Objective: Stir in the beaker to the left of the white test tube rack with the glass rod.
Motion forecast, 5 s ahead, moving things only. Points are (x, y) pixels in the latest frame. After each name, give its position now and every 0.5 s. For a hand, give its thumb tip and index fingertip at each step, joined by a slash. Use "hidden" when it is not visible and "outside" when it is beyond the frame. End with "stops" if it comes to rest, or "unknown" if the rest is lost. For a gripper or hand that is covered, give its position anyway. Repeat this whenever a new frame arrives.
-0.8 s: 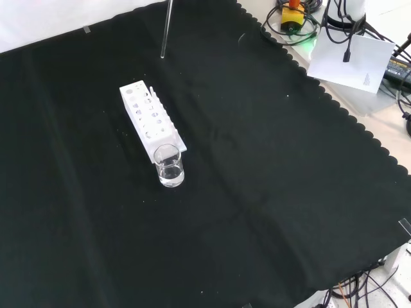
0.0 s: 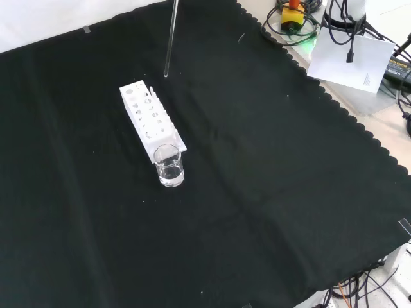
glass stirring rod: (172, 31) (166, 50) (167, 70) (171, 90) (171, 104) (172, 116) (170, 127) (167, 135) (165, 141) (161, 146) (160, 140)
white five-fingered robot hand: outside (177, 8)/(170, 10) (176, 27)/(169, 31) (177, 49)/(171, 53) (177, 64)/(171, 67) (176, 78)/(170, 82) (171, 90)/(166, 95) (169, 100)/(164, 105) (167, 110)/(162, 114) (163, 117)/(158, 121) (162, 108)/(156, 113)

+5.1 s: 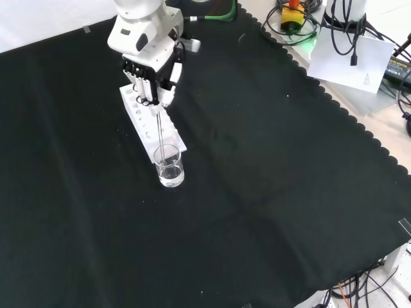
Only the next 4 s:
glass stirring rod: (161, 139) (177, 142) (171, 140) (165, 138) (163, 137) (164, 136) (165, 136) (166, 138) (167, 143)
white five-fingered robot hand: (162, 107)/(156, 111) (179, 110)/(173, 115) (172, 107)/(167, 112) (166, 105)/(160, 110) (164, 104)/(158, 108) (165, 103)/(159, 107) (166, 102)/(161, 107) (167, 106)/(162, 110) (168, 112)/(163, 116)

